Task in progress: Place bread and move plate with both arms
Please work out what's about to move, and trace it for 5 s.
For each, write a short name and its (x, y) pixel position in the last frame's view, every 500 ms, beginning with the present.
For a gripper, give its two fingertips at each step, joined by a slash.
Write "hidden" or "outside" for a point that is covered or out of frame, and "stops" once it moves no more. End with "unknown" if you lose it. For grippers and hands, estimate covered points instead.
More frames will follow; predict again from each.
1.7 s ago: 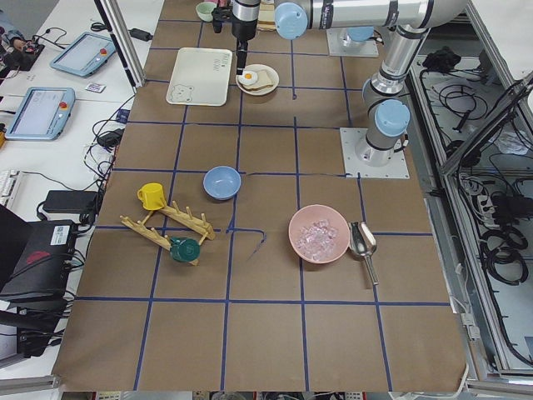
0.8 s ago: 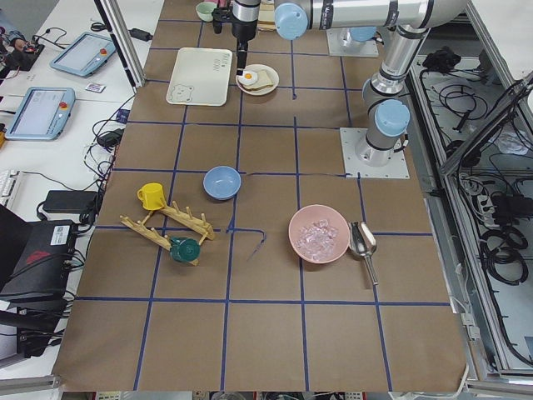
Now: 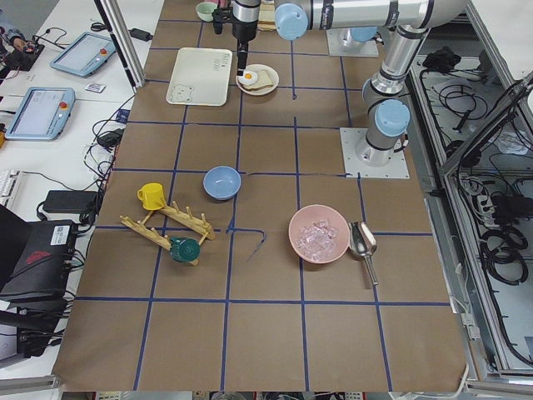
robot's right gripper: outside outside outside outside outside (252, 11)/(260, 2) (252, 18)/(258, 10) (252, 22)/(258, 15) (254, 22)/(259, 15) (255, 23)/(260, 17) (258, 21)/(259, 20)

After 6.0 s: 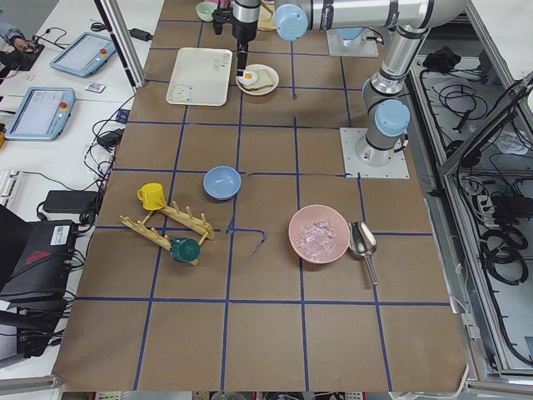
bread slice: (265, 12) (260, 10) (258, 25) (257, 41) (256, 53) (256, 58) (255, 63) (251, 70) (249, 73) stops
robot's right gripper: (256, 2)/(257, 1) outside (247, 13)/(249, 11) (250, 34)/(251, 32) (251, 50)/(252, 48) (255, 55)/(256, 53) (248, 60)/(249, 58) (242, 65)/(247, 56) (239, 64)/(248, 51) (236, 39)/(243, 27) (236, 14)/(239, 2)

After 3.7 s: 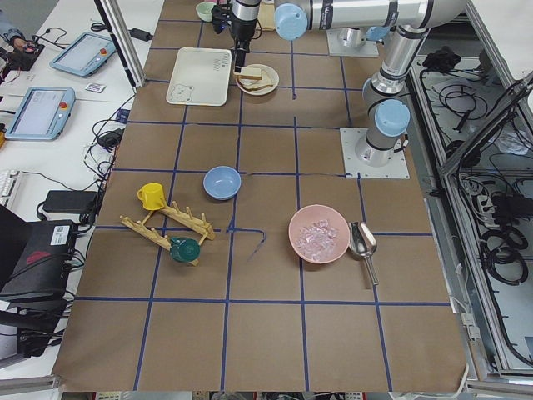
robot's left gripper: (238, 73)/(238, 55) (238, 73)/(239, 56) (241, 77)/(242, 59) (248, 80)/(249, 63) (254, 88)/(253, 71) (258, 91)/(256, 74) (261, 99)/(259, 82) (263, 100)/(260, 85) (264, 98)/(262, 90) (262, 95)/(262, 94) (254, 89)/(254, 88)
robot's right gripper: (241, 66)/(247, 55) (237, 54)/(245, 42) (236, 25)/(241, 13) (237, 7)/outside outside outside outside stops

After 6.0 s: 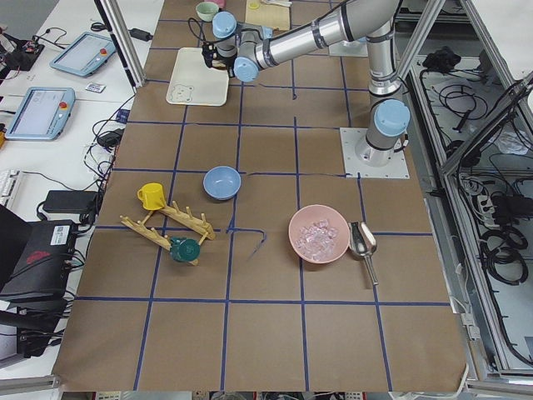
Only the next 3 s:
cream plate with bread and egg: (227, 57) (204, 60) (200, 67) stops
robot's left gripper: (229, 74)/(229, 73) (208, 77)/(208, 76) (204, 83)/(204, 82) (205, 85)/(204, 80) (204, 80)/(202, 64) (212, 73)/(214, 57) (239, 60)/(243, 44)

